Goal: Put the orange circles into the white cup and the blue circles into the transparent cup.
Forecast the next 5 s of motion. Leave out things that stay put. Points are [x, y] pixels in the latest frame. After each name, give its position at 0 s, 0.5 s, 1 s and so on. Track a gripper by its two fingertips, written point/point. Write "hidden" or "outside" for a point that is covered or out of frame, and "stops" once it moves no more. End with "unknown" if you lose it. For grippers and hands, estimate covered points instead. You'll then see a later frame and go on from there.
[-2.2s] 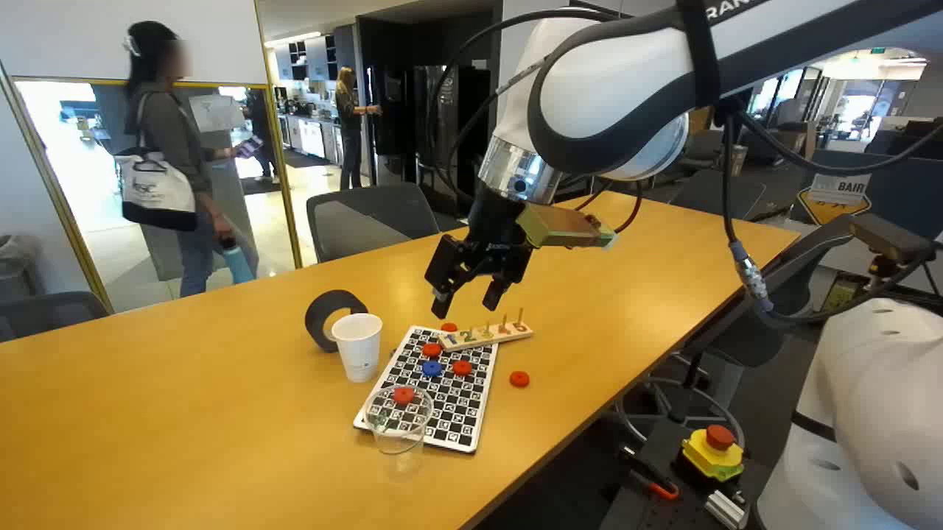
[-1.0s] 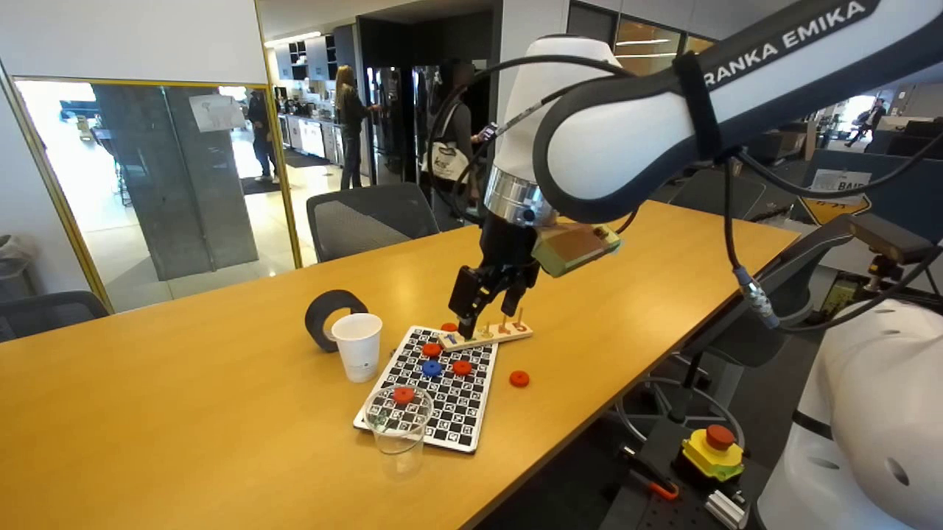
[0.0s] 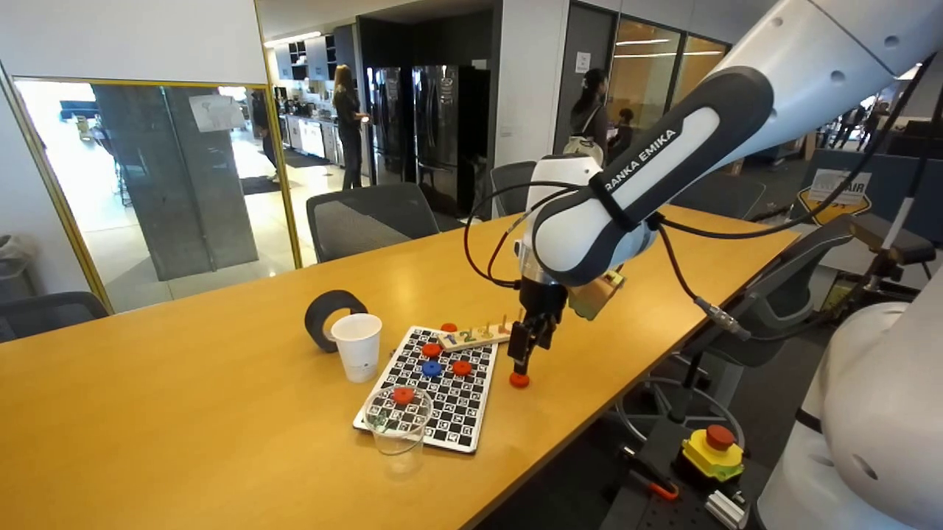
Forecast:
orange ring: [519, 378] [519, 378] [519, 378] [519, 378] [519, 378] [517, 371] [488, 339] [429, 301] [375, 297] [359, 309] hidden
gripper: [542, 347]/[521, 372] [539, 357]/[517, 381] [534, 359]/[513, 383] [531, 359]/[510, 382] [528, 365]/[512, 384] [525, 371]/[514, 381] [499, 334]/[486, 344] [432, 287]/[417, 297] [380, 291]/[364, 300] [361, 306]/[346, 315] [365, 306]/[346, 318]

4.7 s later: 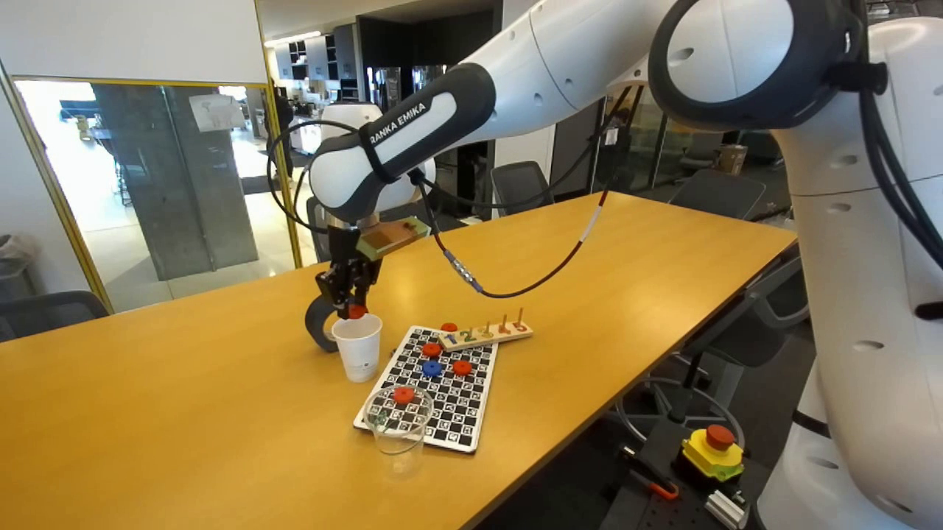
blue ring: [432, 368] [432, 368] [432, 368] [432, 368] [432, 368] [432, 368] [432, 368] [432, 368] [429, 364] [425, 358] [421, 352]
gripper: [360, 307]/[345, 316] [370, 303]/[345, 319] [399, 297]/[362, 316] [446, 322]/[409, 342] [463, 344]/[427, 361] [455, 355]/[419, 371] [453, 356]/[417, 372] [446, 361]/[413, 375] [440, 365]/[423, 372] [444, 362]/[427, 369] [435, 340]/[415, 349]

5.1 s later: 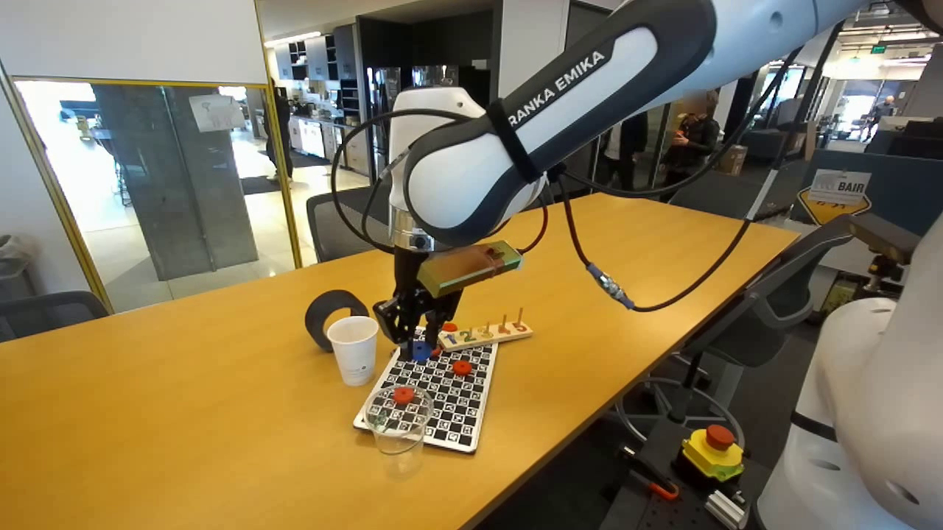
blue ring: [420, 350] [413, 390] [407, 429] [402, 456] stops
gripper: [429, 345]/[408, 356] [406, 381]/[383, 396] [416, 392]/[384, 414] [430, 363]/[384, 390] [431, 353]/[385, 370] [422, 374]/[374, 384] [419, 388]/[370, 398] [425, 390]/[376, 399] stops

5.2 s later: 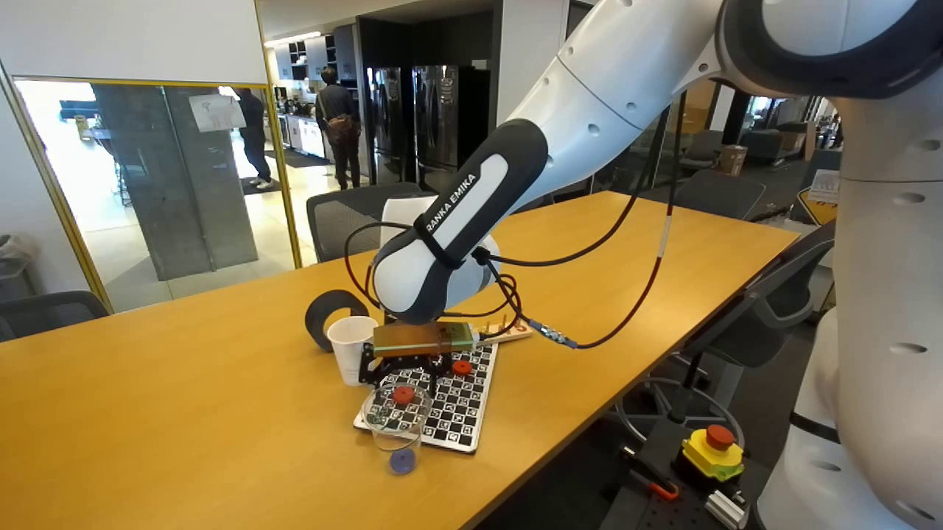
orange ring: [404, 395] [404, 395] [404, 394] [404, 393] [404, 366] [392, 316] [362, 308] hidden hidden hidden hidden
gripper: [429, 393]/[379, 399] [430, 393]/[380, 399] [427, 393]/[381, 398] [414, 395]/[392, 396] [417, 369]/[396, 371] [404, 311]/[383, 313] [372, 311]/[350, 313] [365, 321]/[339, 325] [390, 297]/[344, 303] [433, 300]/[389, 301] [460, 332]/[419, 325]

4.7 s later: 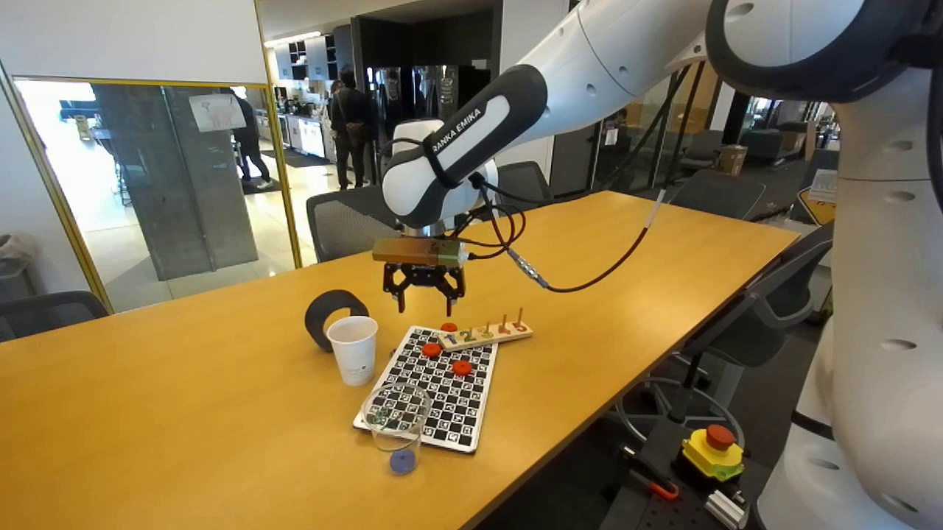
orange ring: [432, 349] [432, 349] [432, 349] [432, 349] [432, 349] [432, 349] [432, 349] [431, 349] [428, 348] [421, 324] [379, 301]
gripper: [448, 313]/[404, 310] [464, 346]/[426, 336] [445, 356]/[419, 336] [439, 354]/[419, 331] [440, 354]/[416, 333] [442, 357]/[417, 336] [443, 357]/[418, 337] [442, 358]/[421, 341] [437, 357]/[426, 348] [428, 331]/[414, 324] [391, 303]/[371, 297]

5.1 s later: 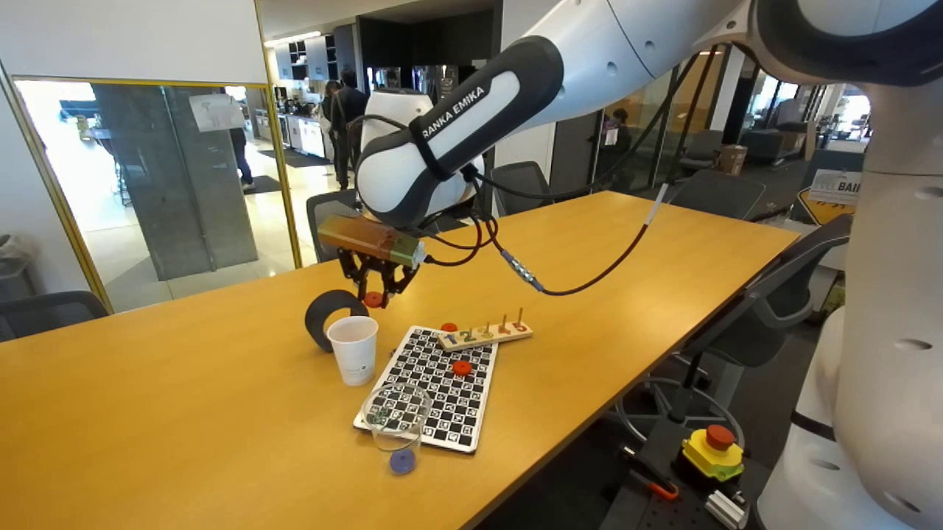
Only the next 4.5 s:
orange ring: [373, 299] [345, 320] [348, 320] hidden hidden hidden hidden hidden hidden hidden
gripper: [383, 304]/[363, 298] [355, 323]/[332, 320] [361, 325]/[339, 322] [383, 317]/[346, 316] [426, 285]/[382, 288] [462, 294]/[420, 299] [472, 309]/[433, 312] [467, 314]/[430, 316] [464, 322]/[428, 323] [467, 326]/[430, 326]

